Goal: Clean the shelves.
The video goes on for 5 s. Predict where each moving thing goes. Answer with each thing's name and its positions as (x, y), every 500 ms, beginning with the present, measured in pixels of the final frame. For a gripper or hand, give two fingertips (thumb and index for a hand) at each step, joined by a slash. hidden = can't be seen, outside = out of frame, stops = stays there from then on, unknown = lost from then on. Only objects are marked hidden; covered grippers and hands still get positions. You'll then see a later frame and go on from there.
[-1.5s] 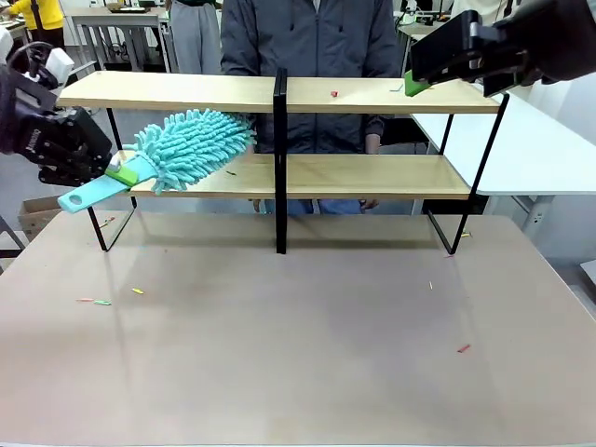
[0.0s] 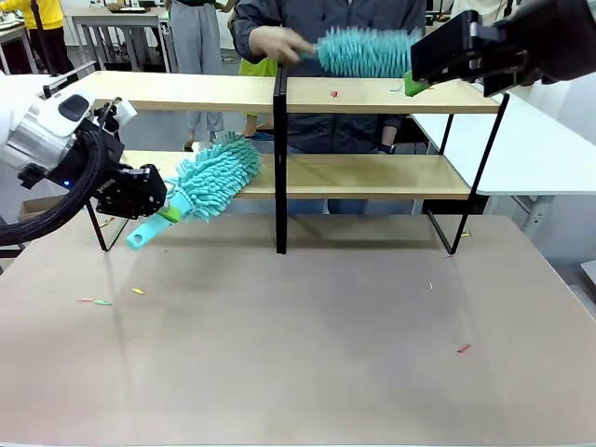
turquoise microfiber duster: (200, 186) (156, 173) (112, 160) (80, 151) (97, 158) (114, 166) hidden hidden hidden hidden (44, 120)
turquoise microfiber duster: (359, 52) (364, 55) (370, 59) (380, 63) (410, 69) (440, 75) (433, 55) (426, 35) (368, 97) (303, 189) hidden
small pinkish-red scrap: (334, 93) hidden hidden hidden hidden hidden hidden (446, 253) stops
small blue scrap: (397, 89) hidden hidden hidden hidden hidden hidden (457, 296) stops
small yellow scrap: (431, 88) (431, 88) (431, 88) (431, 88) hidden hidden hidden (479, 289) stops
hand on the left: (315, 49)/(298, 61) (326, 47)/(313, 58) (337, 45)/(328, 56) (351, 44)/(346, 55) (380, 47)/(374, 60) (408, 51)/(402, 64) (391, 44)/(386, 55) (374, 36)/(370, 46) (327, 92)/(319, 101) (275, 172)/(269, 181) (261, 203)/(255, 212)
hand on the right: (377, 180)/(380, 191) (380, 180)/(383, 191) (383, 180)/(386, 191) (386, 180)/(389, 191) (388, 181)/(391, 192) (390, 182)/(393, 193) (390, 182)/(393, 193) (389, 182)/(392, 193) (380, 189)/(382, 200) (372, 199)/(374, 210) (373, 201)/(376, 212)
robot's left gripper: (177, 218)/(173, 220) (150, 205)/(145, 208) (100, 200)/(94, 203) (80, 172)/(74, 175) (106, 203)/(100, 206) (22, 204)/(21, 207) outside outside outside outside outside
robot's right gripper: (484, 89)/(414, 83) (484, 89)/(414, 83) (484, 89)/(414, 83) (484, 89)/(414, 83) (484, 89)/(414, 83) (485, 89)/(414, 83) (484, 89)/(414, 83) (484, 89)/(414, 83) (484, 89)/(414, 83) (484, 89)/(414, 83) (569, 186)/(517, 160)

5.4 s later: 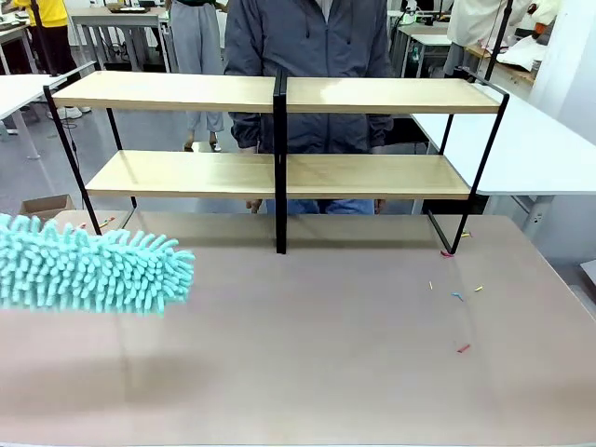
turquoise microfiber duster: (67, 264) (71, 266) (105, 272) (114, 327) stops
turquoise microfiber duster: hidden (270, 192) (286, 193) (292, 194) stops
hand on the left: (261, 203)/(254, 212) (271, 171)/(266, 181) (281, 160)/(276, 171) outside outside outside outside outside outside outside outside
hand on the right: (375, 201)/(378, 212) (382, 192)/(377, 203) (389, 190)/(383, 201) stops
robot's left gripper: outside outside (18, 275)/(22, 274) (2, 270)/(31, 265) outside outside outside outside (2, 127)/(37, 168) (31, 84)/(56, 136) (34, 85)/(58, 136)
robot's right gripper: outside outside/(573, 188) (519, 271)/(506, 221) (536, 254)/(523, 203) (537, 252)/(525, 200) (558, 196)/(581, 122) (556, 202)/(575, 130) stops

